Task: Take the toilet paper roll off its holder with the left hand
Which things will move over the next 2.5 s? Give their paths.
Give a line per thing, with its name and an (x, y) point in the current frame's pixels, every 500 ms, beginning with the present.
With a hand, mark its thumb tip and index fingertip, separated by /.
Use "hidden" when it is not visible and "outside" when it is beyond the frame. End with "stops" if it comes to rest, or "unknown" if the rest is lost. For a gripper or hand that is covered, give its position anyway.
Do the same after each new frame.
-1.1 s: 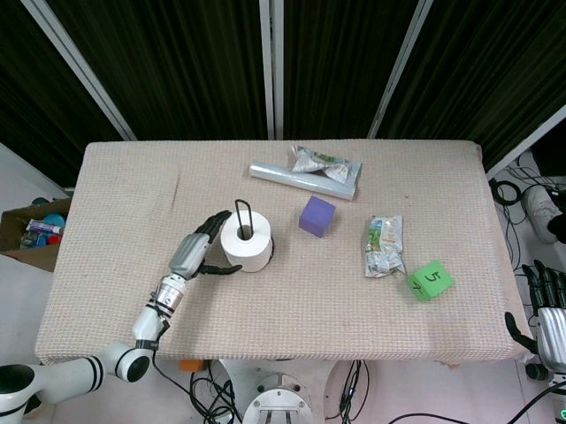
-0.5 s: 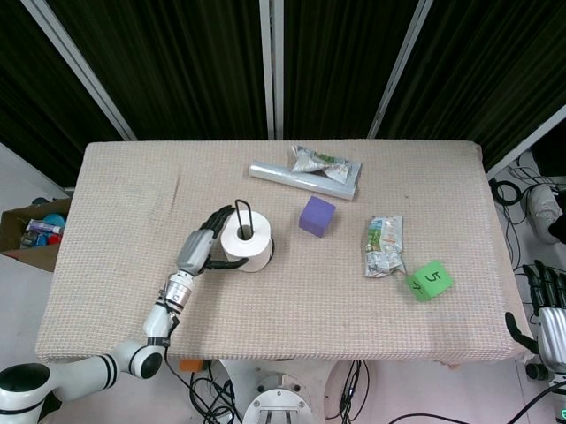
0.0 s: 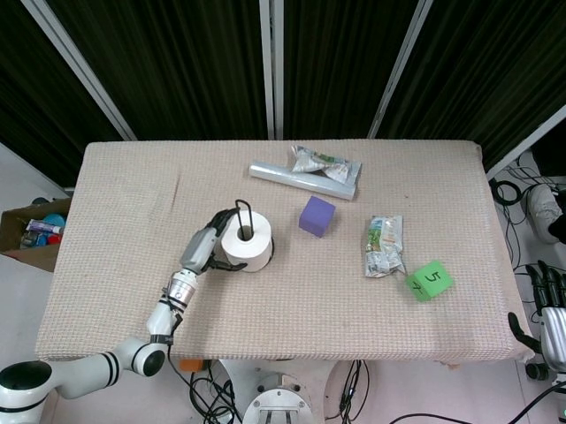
white toilet paper roll: (247, 241) (242, 227) (190, 165) (134, 178) (170, 238) (162, 240)
left robot hand: (247, 264)/(239, 208) (244, 252)/(233, 195) (196, 204)/(160, 129) (144, 210)/(109, 147) (172, 261)/(160, 210) (158, 271)/(141, 213)

